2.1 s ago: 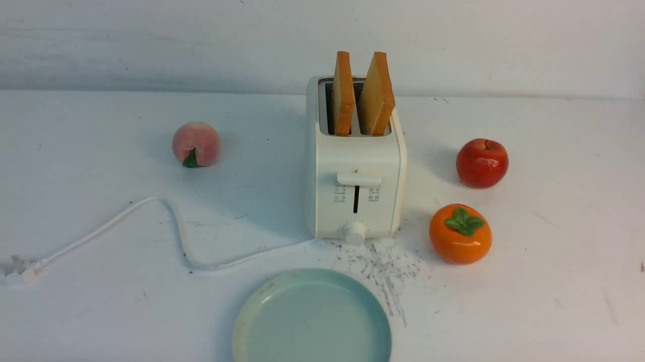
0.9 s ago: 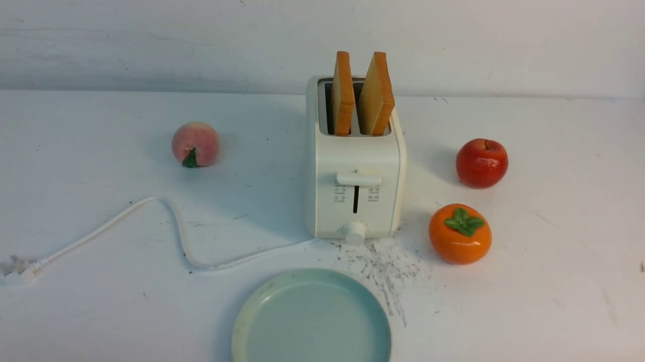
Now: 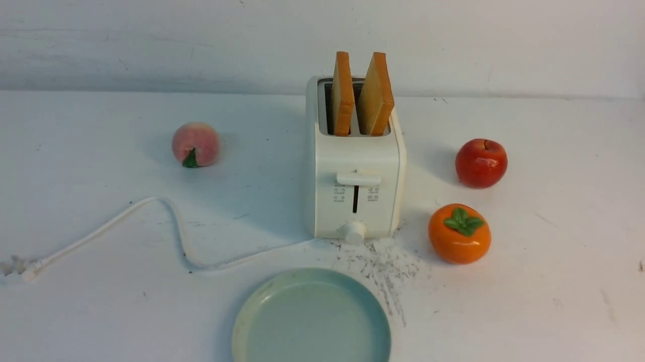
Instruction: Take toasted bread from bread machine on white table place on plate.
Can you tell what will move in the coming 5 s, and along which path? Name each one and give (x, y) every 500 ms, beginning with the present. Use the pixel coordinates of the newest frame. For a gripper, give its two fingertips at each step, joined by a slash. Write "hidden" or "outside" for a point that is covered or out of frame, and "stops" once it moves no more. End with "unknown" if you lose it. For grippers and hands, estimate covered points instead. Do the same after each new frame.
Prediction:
slice of toast: (344, 101) (344, 101) (344, 101) (344, 101) (344, 101) (340, 101) (326, 49) (312, 109) (309, 268) (325, 299) (329, 316)
robot's left gripper: outside (118, 254)/(118, 254) (168, 178)/(168, 178) (280, 88)/(280, 88) (336, 82)/(364, 81) (336, 103)/(363, 104) (325, 59)/(334, 59) (254, 19)/(267, 18) (298, 280)/(308, 277) (313, 298)/(321, 294) (306, 324)/(315, 321)

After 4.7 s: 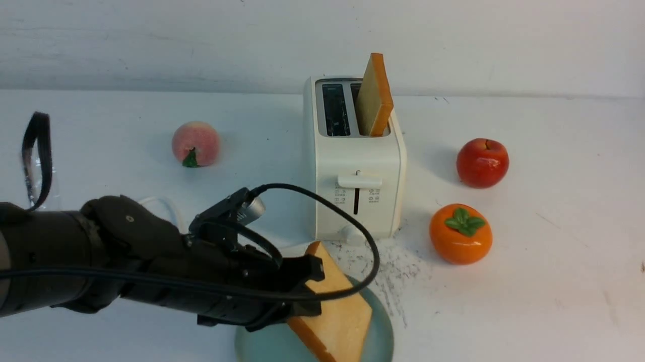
slice of toast: (330, 308) (329, 321) (328, 333) (328, 335) (328, 335) (328, 335) (328, 335) (328, 335) (328, 335) (320, 336) (312, 337)
slice of toast: (376, 101) (376, 101) (376, 101) (376, 101) (376, 101) (380, 81) (484, 53) (403, 175) (336, 275) (329, 294) (330, 306)
pale green plate: (314, 334) (328, 333) (331, 333) (331, 333) (331, 333) (331, 333) (331, 333) (331, 333) (331, 333) (324, 334) (317, 335)
robot's left gripper: (310, 309)/(318, 306) (297, 331)/(315, 326) (264, 318)/(302, 320) (169, 253)/(169, 253) (44, 247)/(44, 247) (35, 269)/(35, 269) (38, 264)/(38, 264) (44, 263)/(44, 263) stops
robot's right gripper: outside outside outside (546, 145)/(550, 146) (379, 102)/(406, 103) (382, 76)/(389, 76) (505, 15)/(514, 15) (441, 274)/(448, 275) (351, 272)/(358, 273) (345, 302)/(352, 302) (344, 327)/(370, 321)

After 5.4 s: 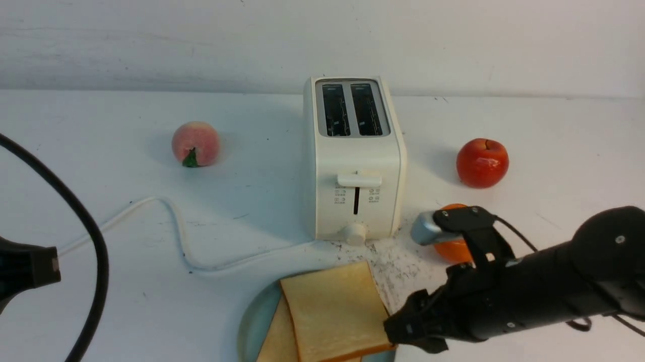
robot's left gripper: (39, 261)/(39, 261) (55, 223)/(55, 223) (74, 176)/(74, 176) (61, 233)/(61, 233) (46, 323)/(46, 323) (48, 322)/(48, 322) (20, 349)/(21, 349) outside stops
robot's right gripper: (380, 334)/(410, 321) (535, 300)/(546, 298) outside outside outside outside outside outside outside outside outside

